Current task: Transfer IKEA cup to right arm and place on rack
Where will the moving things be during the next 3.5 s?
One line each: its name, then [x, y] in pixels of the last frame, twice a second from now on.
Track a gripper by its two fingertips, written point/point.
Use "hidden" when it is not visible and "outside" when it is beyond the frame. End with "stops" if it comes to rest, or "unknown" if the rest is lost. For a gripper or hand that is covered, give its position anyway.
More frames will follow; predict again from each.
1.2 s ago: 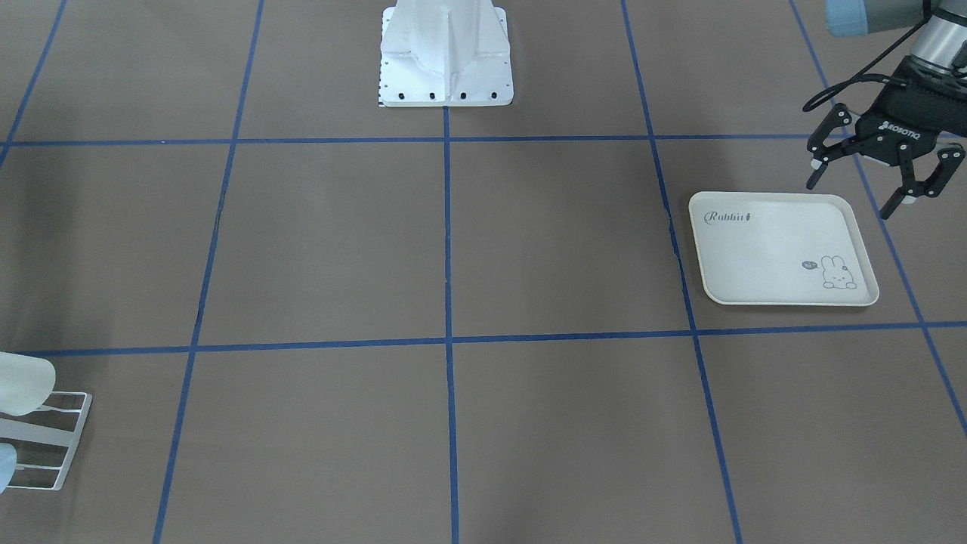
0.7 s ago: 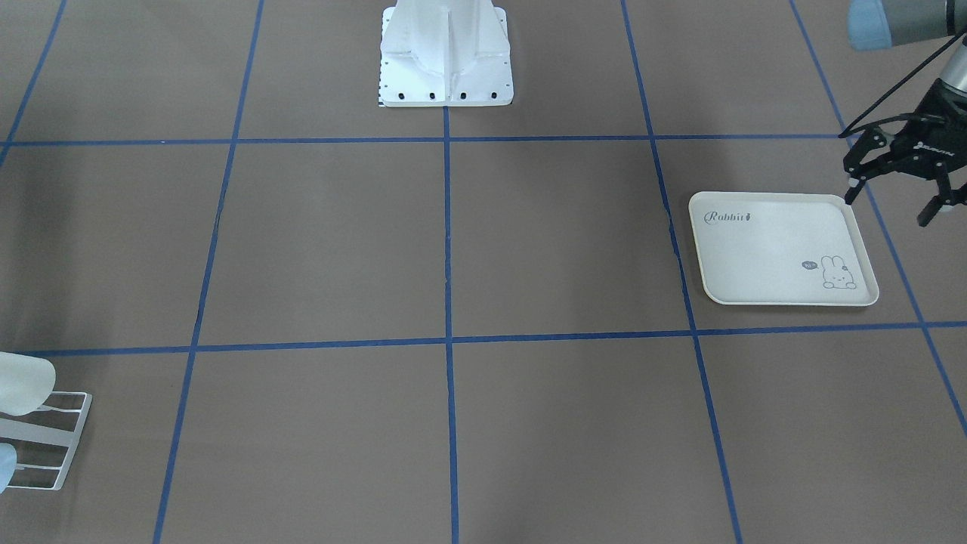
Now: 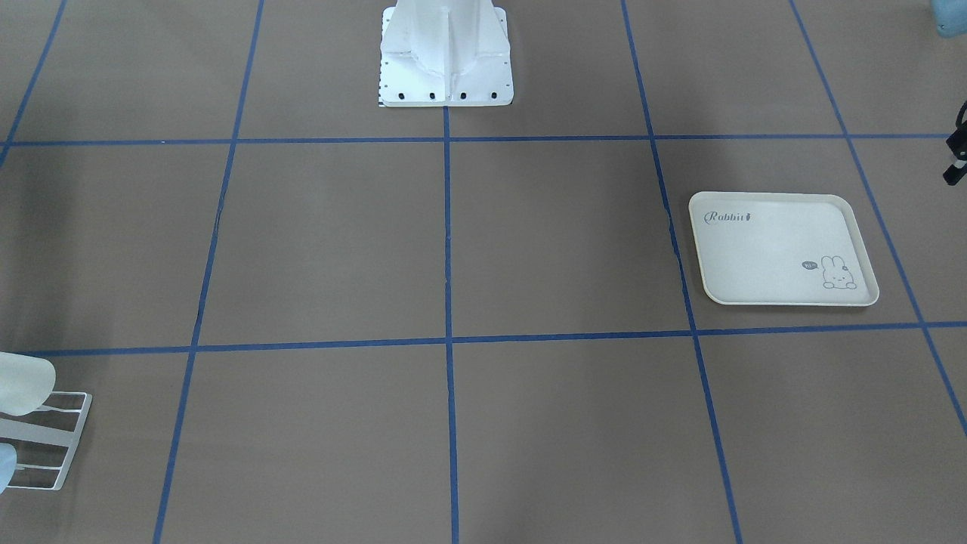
robot's left gripper: outside/[950, 182] outside outside outside stops

